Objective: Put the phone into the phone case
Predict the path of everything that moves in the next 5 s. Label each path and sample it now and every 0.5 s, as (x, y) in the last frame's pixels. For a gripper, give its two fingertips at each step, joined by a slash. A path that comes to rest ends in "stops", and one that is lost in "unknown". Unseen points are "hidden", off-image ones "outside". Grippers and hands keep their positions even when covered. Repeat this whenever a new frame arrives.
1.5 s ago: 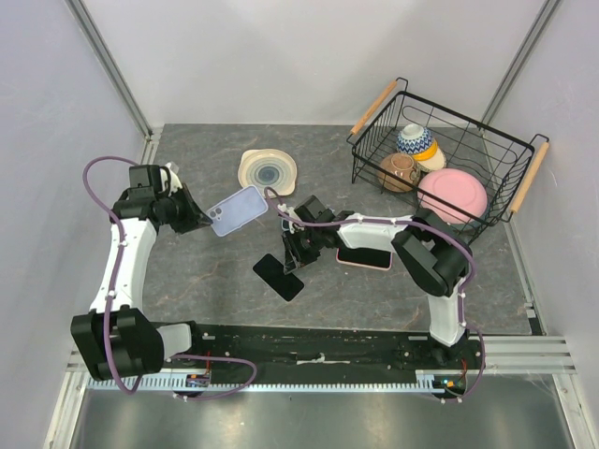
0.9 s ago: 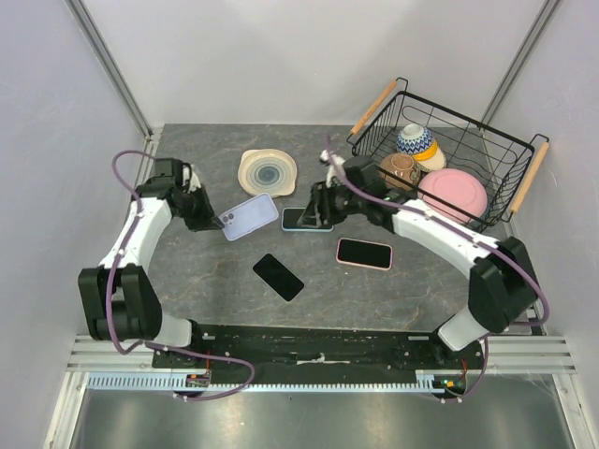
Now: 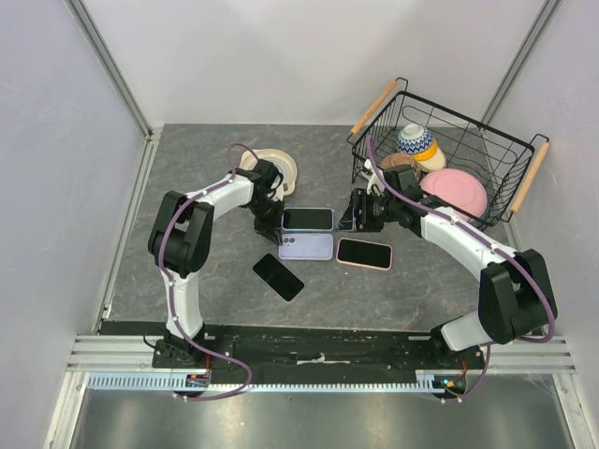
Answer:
black phone: (278, 277) (278, 277) (278, 277) (285, 282) (297, 290) (305, 295) (314, 294) (318, 293) (322, 289) (328, 266) (321, 225)
robot's left gripper: (281, 244)/(281, 244) (273, 248)/(283, 248) (255, 241)/(266, 239) (255, 262)/(265, 258) (271, 282)/(278, 278) (276, 296)/(283, 291) (285, 292)/(291, 289) (296, 288)/(300, 285) (305, 286)/(305, 286) (313, 262)/(313, 262) (308, 217)/(308, 217)
robot's right gripper: (336, 229)/(348, 229) (335, 230)/(348, 231) (320, 247)/(339, 246) (307, 283)/(326, 284) (307, 288)/(327, 291) (319, 291)/(341, 293) (323, 297)/(341, 299) (326, 298)/(344, 301) (331, 294)/(348, 298) (329, 274)/(350, 277) (334, 226)/(354, 227)

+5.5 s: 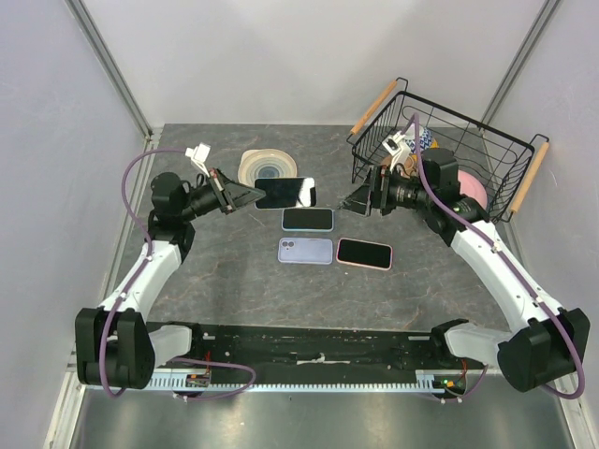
black phone: (285, 193) (287, 196) (289, 199) (288, 199) (289, 203) (306, 216) (327, 227) (333, 232) (329, 235) (307, 245) (305, 242)
robot's left gripper: (264, 192)/(264, 192) (265, 195)/(265, 195) (265, 197)/(265, 197) (265, 197)/(265, 197) (265, 199)/(265, 198) (237, 187)/(249, 183) (251, 222)/(266, 219) (281, 234)/(296, 235) (276, 232)/(290, 233) (256, 243)/(270, 242) (265, 241)/(276, 238)
robot's right gripper: (339, 204)/(354, 201) (334, 199)/(343, 196) (314, 205)/(318, 203) (312, 203)/(312, 203) (313, 206)/(313, 206) (324, 216)/(324, 216) (350, 229)/(350, 229) (353, 236)/(353, 236) (344, 235)/(344, 235) (322, 244)/(322, 244) (320, 241)/(320, 241)

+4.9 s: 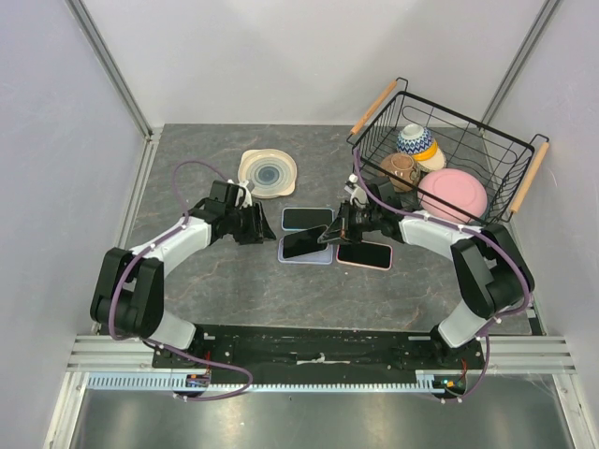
robot's left gripper: (264, 240)/(274, 237) (270, 243)/(279, 240) (279, 249)/(287, 246) (280, 249)/(288, 246) (279, 249)/(288, 246) (286, 223)/(295, 222) (308, 246)/(316, 246) (310, 247)/(318, 247) (316, 245)/(321, 245) (320, 248)/(322, 248) (320, 250)/(320, 250)
robot's right gripper: (321, 241)/(321, 241) (320, 243)/(320, 243) (321, 246)/(321, 246) (322, 251)/(322, 251) (323, 252)/(323, 252) (323, 253)/(323, 253) (323, 255)/(324, 255) (320, 254)/(327, 255) (320, 254)/(331, 254) (321, 254)/(333, 254) (331, 253)/(342, 254)

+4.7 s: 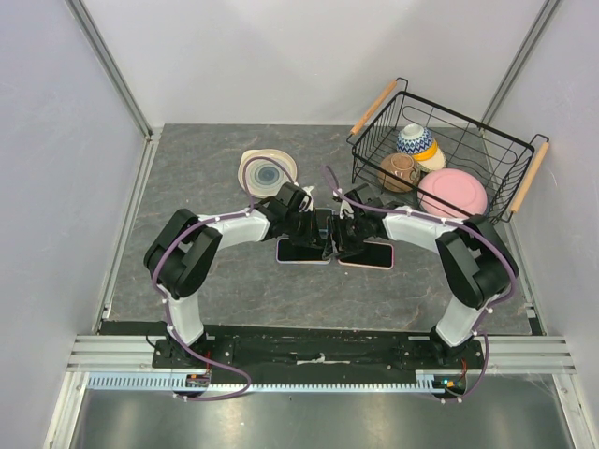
robot's left gripper: (320, 248)/(322, 248) (318, 253)/(319, 253) (318, 253)/(318, 253) (318, 256)/(318, 256) (318, 259)/(318, 259) (318, 259)/(318, 259) (318, 259)/(318, 259) (316, 248)/(316, 248) (317, 239)/(317, 239) (317, 239)/(317, 239) (303, 236)/(304, 236)
robot's right gripper: (325, 256)/(337, 256) (331, 253)/(340, 254) (329, 258)/(335, 259) (329, 259)/(333, 260) (325, 254)/(333, 255) (327, 238)/(337, 241) (326, 241)/(332, 242) (327, 241)/(332, 242) (328, 241)/(331, 242) (329, 240)/(331, 240) (323, 224)/(334, 223)

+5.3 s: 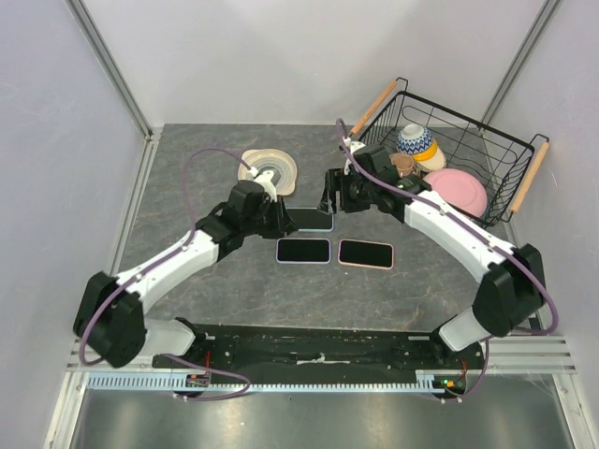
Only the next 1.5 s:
robot's left gripper: (294, 227)/(296, 227) (264, 217)/(289, 219) (262, 218)/(287, 219) (239, 222)/(268, 219)
robot's right gripper: (319, 207)/(340, 205) (323, 185)/(349, 180) (330, 184)/(356, 176) (361, 199)/(393, 198)

